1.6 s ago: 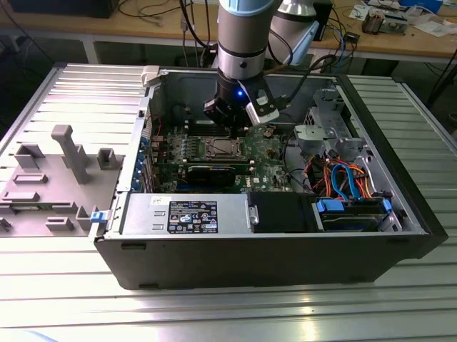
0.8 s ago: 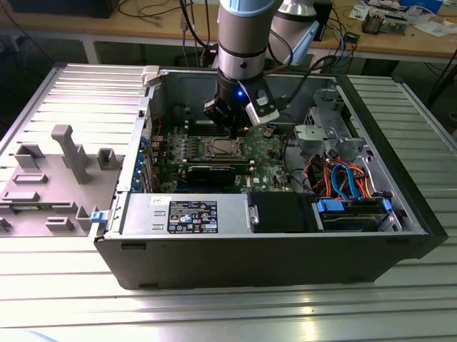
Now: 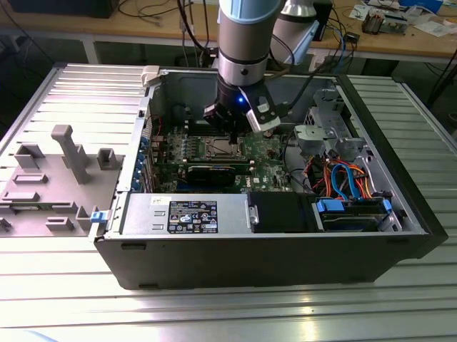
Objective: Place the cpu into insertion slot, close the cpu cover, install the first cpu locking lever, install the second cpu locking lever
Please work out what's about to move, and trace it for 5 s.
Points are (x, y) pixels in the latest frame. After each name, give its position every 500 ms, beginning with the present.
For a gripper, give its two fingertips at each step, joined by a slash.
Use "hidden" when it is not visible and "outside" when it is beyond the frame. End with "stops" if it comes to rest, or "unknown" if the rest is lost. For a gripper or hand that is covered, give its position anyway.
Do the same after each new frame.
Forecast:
gripper: (234, 142)/(234, 142) (233, 145)/(233, 145) (231, 147)/(231, 147) (231, 147)/(231, 147) (231, 147)/(231, 147) (230, 148)/(229, 148) (227, 150)/(226, 150) (221, 150)/(221, 150) (219, 151)/(218, 151) stops

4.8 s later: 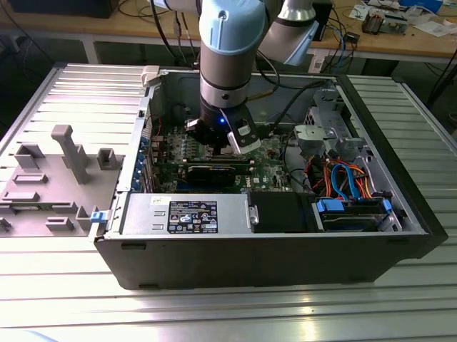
gripper: (217, 152)/(217, 152) (217, 152)/(217, 152) (217, 153)/(217, 153) (213, 153)/(213, 153) (211, 154)/(211, 154) (211, 155)/(211, 155) (210, 156)/(210, 156) (208, 157)/(208, 157) (207, 157)/(206, 157) stops

